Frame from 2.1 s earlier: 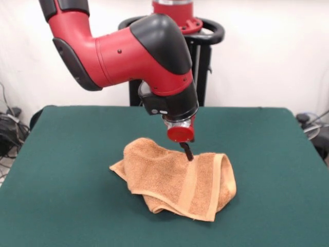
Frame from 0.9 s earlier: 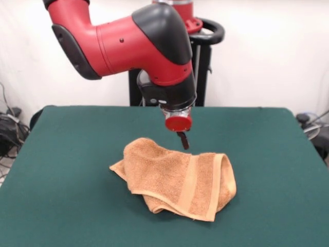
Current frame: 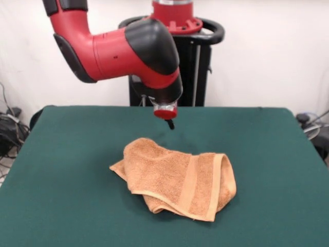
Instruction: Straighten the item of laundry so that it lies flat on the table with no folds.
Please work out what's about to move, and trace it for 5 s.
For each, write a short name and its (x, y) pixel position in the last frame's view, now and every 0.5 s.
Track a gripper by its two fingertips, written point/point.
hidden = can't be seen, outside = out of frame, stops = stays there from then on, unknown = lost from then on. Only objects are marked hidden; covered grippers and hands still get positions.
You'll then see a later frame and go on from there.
orange towel: (177, 180) (177, 180) (177, 181) (176, 182) (174, 184) (172, 186) (166, 192) (160, 200) stops
gripper: (178, 107)/(177, 120) (177, 110)/(176, 123) (171, 127)/(168, 140) (173, 128)/(171, 142) (175, 131)/(173, 146) (176, 137)/(174, 151) (169, 145)/(166, 159) (151, 146)/(144, 156) (147, 140)/(139, 149) (154, 142)/(147, 151) (166, 144)/(160, 154)

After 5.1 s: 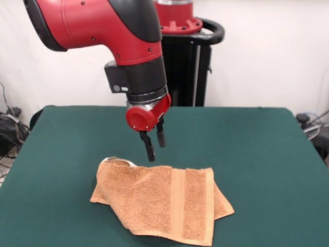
gripper: (166, 144)/(160, 154) (162, 145)/(151, 155) (175, 143)/(158, 145) (174, 113)/(158, 113) (154, 90)/(139, 91) (160, 75)/(147, 80) (166, 78)/(153, 83) (202, 93)/(187, 92) (205, 103)/(191, 98) (171, 101)/(159, 92) (157, 97)/(146, 87)

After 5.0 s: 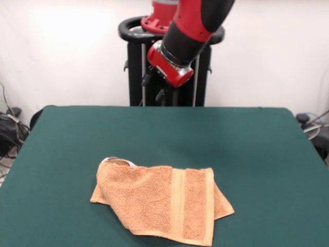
gripper: (157, 97)/(146, 87) (153, 107)/(142, 96) (156, 113)/(145, 101) (157, 125)/(147, 112) (162, 161)/(149, 149) (174, 177)/(159, 167) (196, 177)/(179, 169) (205, 178)/(188, 170) (205, 183)/(188, 175) (201, 187)/(184, 179) (211, 196)/(194, 190)

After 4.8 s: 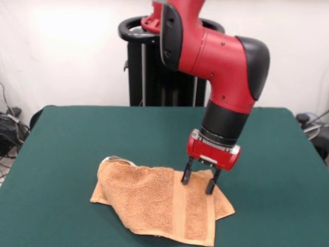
gripper: (207, 192)/(190, 185) (217, 199)/(199, 195) (236, 200)/(217, 196) (251, 193)/(234, 189) (229, 180)/(212, 174) (212, 176)/(195, 169) (200, 177)/(183, 169) (188, 186)/(171, 178) (194, 188)/(176, 182) (218, 190)/(200, 185) (226, 208)/(207, 204)

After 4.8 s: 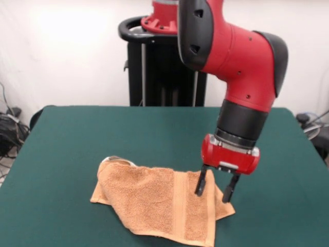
orange towel: (161, 201) (161, 201) (161, 201) (161, 201) (161, 201) (160, 204) (158, 207) (157, 209) (161, 209) (165, 210) (165, 210)
gripper: (225, 206)/(206, 202) (230, 209)/(212, 205) (228, 208)/(209, 203) (222, 210)/(204, 206) (208, 218)/(190, 214) (205, 231)/(187, 227) (198, 242)/(178, 240) (199, 243)/(180, 242) (213, 236)/(195, 235) (219, 234)/(201, 234) (217, 238)/(198, 238)

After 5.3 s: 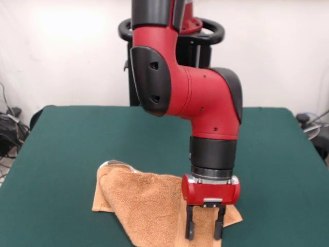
orange towel: (164, 210) (168, 209) (169, 208) (169, 208) (168, 207) (157, 206) (136, 207) (121, 205) (121, 203) (117, 198) (108, 191)
gripper: (217, 238)/(198, 238) (230, 226)/(212, 227) (236, 220)/(219, 221) (236, 220)/(219, 221) (231, 213)/(216, 211) (211, 208)/(197, 204) (183, 207)/(167, 203) (163, 197)/(163, 197) (162, 192)/(162, 192) (161, 184)/(161, 184) (121, 146)/(121, 146)

